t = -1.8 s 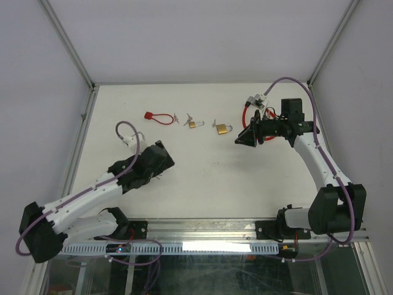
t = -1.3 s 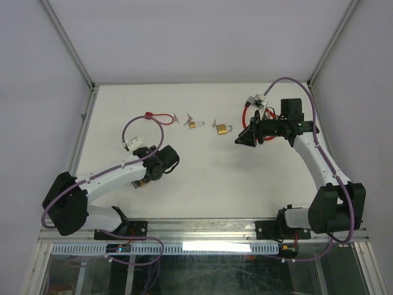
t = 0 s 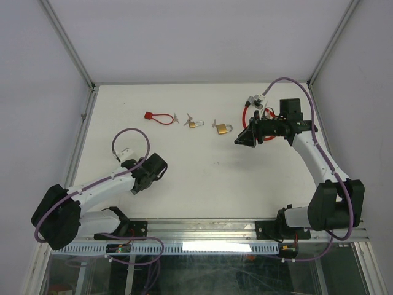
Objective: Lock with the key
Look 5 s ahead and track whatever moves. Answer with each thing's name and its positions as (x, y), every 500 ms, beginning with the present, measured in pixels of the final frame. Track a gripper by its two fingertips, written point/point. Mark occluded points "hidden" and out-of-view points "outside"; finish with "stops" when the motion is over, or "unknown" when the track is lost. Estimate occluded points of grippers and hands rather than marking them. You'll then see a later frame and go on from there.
silver keys on ring: hidden hidden hidden (174, 182) (195, 175) (212, 172) hidden hidden hidden hidden hidden
robot's left gripper: (136, 186)/(147, 178) (137, 186)/(150, 178) (139, 183)/(148, 177) (148, 182)/(158, 178) (181, 168)/(192, 170) (201, 164)/(210, 167) (204, 164)/(213, 166) (204, 161)/(214, 163) (195, 151)/(207, 157) (190, 161)/(199, 177) (204, 161)/(209, 175)
robot's right gripper: (235, 141)/(238, 137) (235, 142)/(238, 137) (235, 141)/(238, 137) (234, 143)/(237, 139) (230, 161)/(231, 149) (217, 181)/(216, 163) (208, 170)/(209, 160) (209, 165)/(209, 162) (217, 161)/(218, 158) (225, 149)/(225, 146) (226, 156)/(226, 153)

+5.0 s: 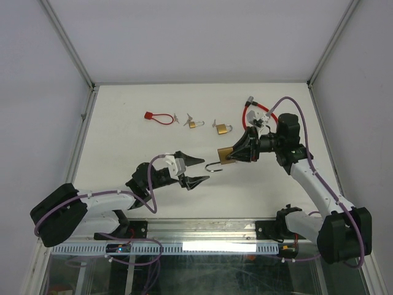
large brass padlock: (222, 158) (223, 159) (222, 159) (212, 169) (207, 175) (209, 173) (212, 169) (212, 167) (214, 165) stops
silver keys on ring: hidden hidden hidden (215, 186) (217, 183) (220, 179) (222, 178) (226, 175) (232, 175) (233, 175) hidden
robot's left gripper: (205, 161)/(209, 176) (212, 168)/(213, 173) (211, 167)/(212, 168) (203, 166)/(204, 167) (203, 170)/(203, 171) (204, 167)/(204, 168) (206, 162)/(206, 163) (201, 148)/(205, 169) (201, 145)/(207, 164) (208, 160)/(210, 169) (210, 166)/(210, 167)
robot's right gripper: (226, 156)/(226, 153) (226, 157)/(226, 154) (226, 157)/(226, 154) (233, 152)/(234, 133) (229, 175)/(226, 152) (216, 176)/(214, 157) (213, 174)/(211, 165) (213, 165)/(212, 163) (219, 168)/(218, 165) stops

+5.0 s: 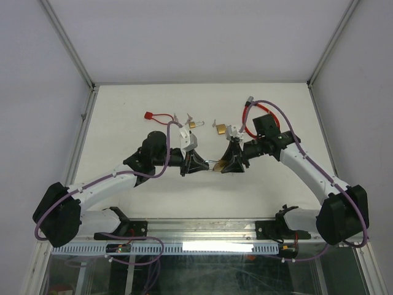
large brass padlock: (217, 165) (209, 173) (210, 165) (210, 164) (211, 163) (213, 163) (215, 165) (209, 175) stops
silver keys on ring: hidden (221, 179) (222, 168) hidden hidden hidden (225, 178) (218, 176) hidden hidden hidden
robot's left gripper: (209, 166)/(209, 167) (202, 172)/(202, 173) (202, 162)/(202, 163) (203, 160)/(203, 161) (203, 159)/(204, 161) (208, 157)/(209, 158) (215, 156)/(215, 157) (213, 169)/(213, 170) stops
robot's right gripper: (221, 171)/(220, 162) (230, 170)/(226, 147) (219, 176)/(216, 157) (212, 168)/(211, 159) (212, 167)/(211, 164) (214, 167)/(213, 164) (217, 166)/(217, 163) (214, 172)/(213, 163) (217, 177)/(215, 164) (216, 177)/(215, 167) (215, 175)/(215, 174)

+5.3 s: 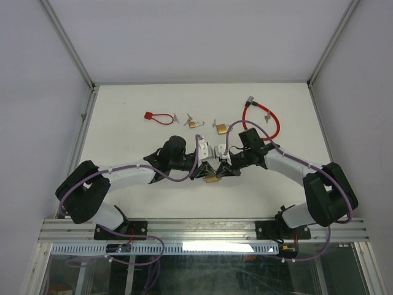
large brass padlock: (211, 178) (214, 177) (217, 177) (219, 177) (220, 176) (222, 176) (223, 173) (225, 168) (226, 164) (225, 162) (228, 162)
robot's left gripper: (214, 171)/(214, 174) (210, 168)/(211, 177) (203, 175)/(206, 185) (209, 173)/(212, 180) (215, 175)/(215, 176) (217, 177)/(217, 178) (218, 170)/(219, 171) (221, 167)/(222, 168) (226, 165)/(227, 166) (229, 165)/(234, 168) (217, 173)/(229, 188)
robot's right gripper: (216, 175)/(216, 174) (218, 175)/(218, 175) (223, 175)/(223, 174) (224, 175)/(224, 174) (225, 174)/(225, 174) (228, 169)/(229, 149) (228, 165)/(235, 158) (223, 160)/(231, 162) (226, 160)/(230, 162) (228, 161)/(229, 161) (229, 159)/(230, 158)

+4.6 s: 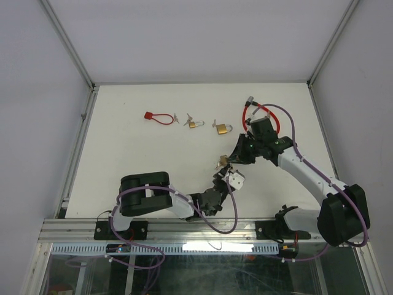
large brass padlock: (225, 161) (230, 162) (233, 166) (229, 165) (229, 168) (228, 171) (226, 175) stops
silver keys on ring: (218, 165) (218, 166) (221, 173) (224, 177) (222, 180) (220, 183) stops
robot's left gripper: (230, 165)/(237, 170) (215, 171)/(225, 188) (212, 167)/(219, 184) (220, 164)/(227, 178) (226, 168)/(230, 176) (226, 173)/(227, 175) (222, 178)/(223, 181) stops
robot's right gripper: (228, 161)/(229, 161) (232, 158)/(232, 158) (232, 161)/(232, 160) (228, 159)/(228, 158) (226, 164)/(227, 163) (226, 165)/(227, 164) (233, 170)/(232, 161) (234, 174)/(232, 165) (233, 172)/(233, 172) stops

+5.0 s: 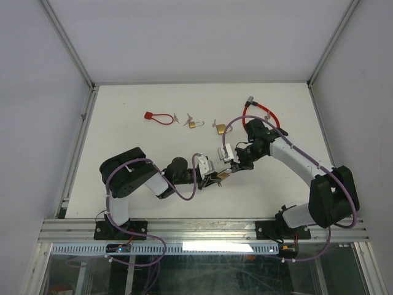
large brass padlock: (225, 174) (221, 173) (215, 172) (209, 173) (208, 173) (216, 173) (237, 160) (255, 158) (258, 159) stops
silver keys on ring: (219, 184) (217, 183) (214, 181) (210, 182) (208, 183) (206, 186) (223, 169) (239, 163) stops
robot's left gripper: (221, 177)/(222, 180) (219, 176)/(219, 179) (213, 174)/(214, 178) (207, 175)/(207, 179) (204, 174)/(206, 179) (195, 162)/(204, 177) (187, 152)/(199, 166) (184, 154)/(196, 167) (179, 150)/(194, 159) (166, 110)/(186, 120) (156, 110)/(176, 123)
robot's right gripper: (231, 172)/(231, 171) (228, 172)/(228, 171) (220, 169)/(220, 168) (211, 171)/(211, 171) (208, 169)/(208, 168) (224, 169)/(224, 168) (249, 156)/(249, 156) (264, 155)/(266, 155) (276, 140)/(292, 132) (282, 105)/(305, 94) (287, 95)/(309, 93)

